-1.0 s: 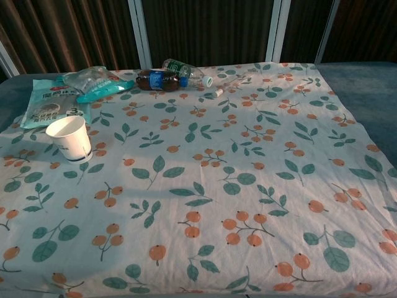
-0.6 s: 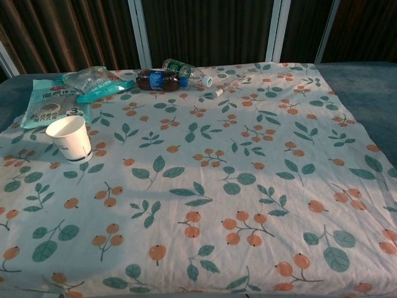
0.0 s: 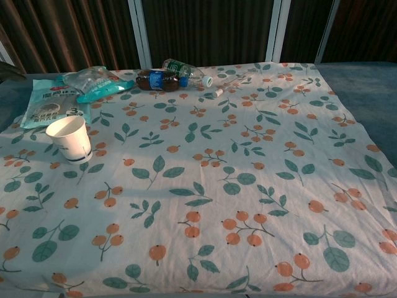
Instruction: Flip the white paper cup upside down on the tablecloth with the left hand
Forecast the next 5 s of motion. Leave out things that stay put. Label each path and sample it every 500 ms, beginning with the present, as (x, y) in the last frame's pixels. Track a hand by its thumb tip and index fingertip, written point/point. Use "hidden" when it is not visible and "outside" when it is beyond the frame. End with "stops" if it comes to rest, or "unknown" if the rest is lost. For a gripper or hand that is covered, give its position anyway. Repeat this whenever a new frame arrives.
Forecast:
white paper cup: (71, 140) (71, 140) (71, 140) (71, 140) (71, 140) (73, 138) (102, 132) (101, 131) (102, 136) (102, 135) (106, 127)
left robot hand: (1, 102)/(26, 78) (56, 146)/(100, 108) (69, 154)/(113, 121) (53, 150)/(98, 122) (61, 144)/(94, 127) (68, 137)/(91, 126) (91, 132)/(109, 118) (88, 133)/(103, 116) (88, 147)/(104, 120) (85, 151)/(106, 107) (87, 131)/(117, 91)

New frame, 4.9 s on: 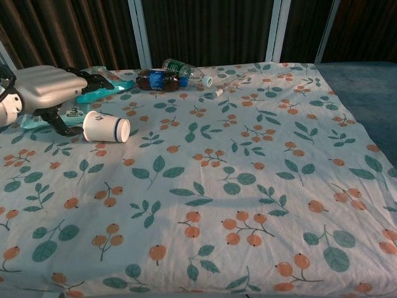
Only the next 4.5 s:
white paper cup: (106, 127) (107, 127) (107, 127) (107, 128) (109, 121) (97, 113) (86, 130) (84, 147) (84, 151) (84, 151)
left robot hand: (83, 130)/(114, 88) (102, 135)/(133, 100) (110, 140)/(141, 110) (107, 139)/(133, 118) (112, 131)/(131, 112) (99, 118)/(111, 94) (86, 133)/(93, 107) (81, 147)/(87, 111) (77, 148)/(83, 102) outside

